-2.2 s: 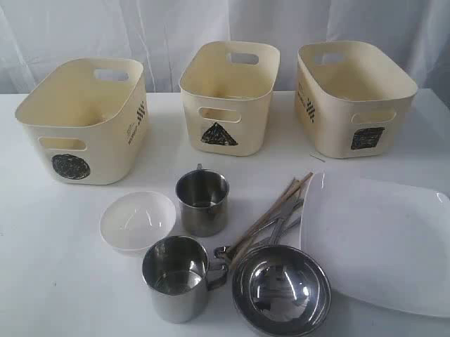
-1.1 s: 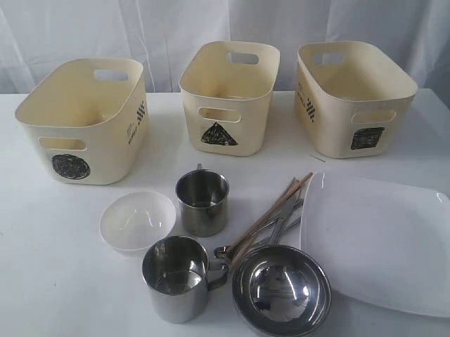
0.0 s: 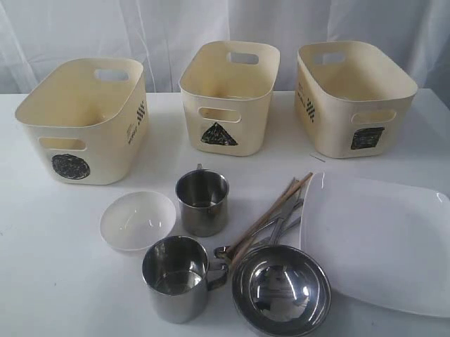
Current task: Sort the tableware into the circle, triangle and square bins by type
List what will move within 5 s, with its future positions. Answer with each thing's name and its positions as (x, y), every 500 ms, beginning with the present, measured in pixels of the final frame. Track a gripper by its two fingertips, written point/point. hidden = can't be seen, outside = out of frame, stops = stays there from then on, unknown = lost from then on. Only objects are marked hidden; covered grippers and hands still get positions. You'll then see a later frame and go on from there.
robot's left gripper: outside outside outside outside/(15, 139) (24, 159)/(41, 149) (24, 158)/(41, 148) (12, 145)/(28, 134) outside/(7, 123) outside outside outside/(1, 156)

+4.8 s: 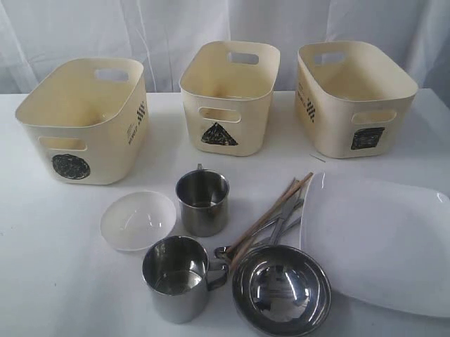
small white bowl: (138, 223) (138, 223) (138, 223) (138, 223) (138, 223) (138, 223) (138, 223) (138, 223) (133, 211) (125, 193) (111, 163)
robot's left gripper: outside outside/(18, 153) (64, 161)/(96, 163) (108, 189)/(142, 188) (82, 188)/(129, 194) (91, 207)/(135, 214) (104, 211)/(147, 216) (98, 217)/(140, 222) (104, 227)/(141, 230) (114, 212)/(123, 213) (95, 149)/(104, 150)

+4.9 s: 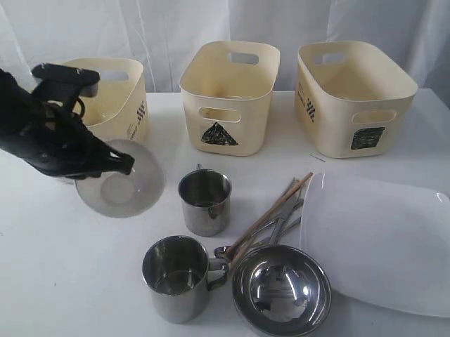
small white bowl: (120, 178) (78, 102) (65, 71) (83, 99) (86, 114) (86, 121) stops
robot's left gripper: (98, 166)/(107, 167) (50, 64)/(60, 65) (44, 62)/(53, 62) (65, 88)/(77, 89) (51, 76)/(79, 75) (55, 69)/(88, 73) (97, 185)/(128, 193) (132, 207)/(174, 221) (135, 237)/(177, 254) (136, 255)/(178, 272) (148, 260)/(172, 270)

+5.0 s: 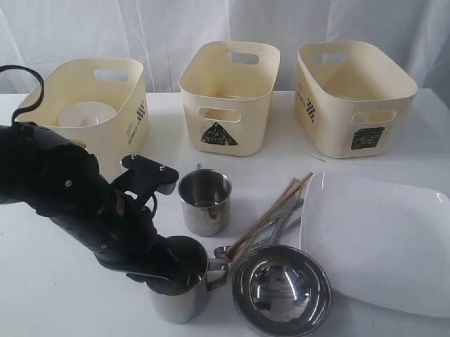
steel mug: (179, 279) (172, 265) (105, 106) (80, 58) (79, 80) (75, 118) (72, 137) stops
robot's left gripper: (148, 260)/(172, 270) (155, 238)/(160, 240) (77, 74)/(84, 76) (48, 37)/(54, 37) (58, 71)/(64, 71) (53, 87)/(80, 88) (42, 56)/(66, 56) (120, 95)/(143, 101) (161, 142)/(188, 154) (177, 156)/(204, 168) (181, 163)/(215, 175)

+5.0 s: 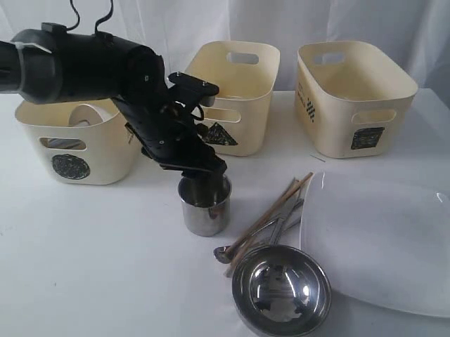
small white bowl: (91, 124) (91, 124) (91, 124) (91, 124) (91, 124) (91, 124) (91, 124) (91, 124) (87, 125) (81, 124) (79, 124)
steel mug: (205, 201) (205, 201) (207, 204) (205, 185) (181, 135) (133, 93) (88, 55) (84, 80) (89, 105) (94, 119) (96, 121)
robot's left gripper: (181, 163)/(215, 175) (180, 176)/(214, 188) (185, 189)/(212, 198) (196, 171)/(202, 173) (178, 106)/(185, 109) (96, 46)/(103, 48) (72, 44)/(79, 45) (68, 74)/(75, 75) (62, 79)/(82, 82) (71, 77)/(101, 83) (169, 119)/(196, 134)

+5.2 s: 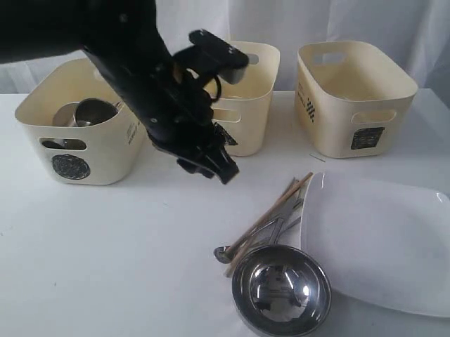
robot's left gripper: (200, 153)/(226, 171) (255, 204)/(282, 231) (269, 231)/(295, 260) (279, 244)/(303, 274) (280, 243)/(301, 274) (278, 248)/(302, 282) (280, 250)/(305, 284) (280, 251)/(304, 285) (277, 256)/(301, 291) (283, 276)/(285, 279) (283, 248)/(285, 251)

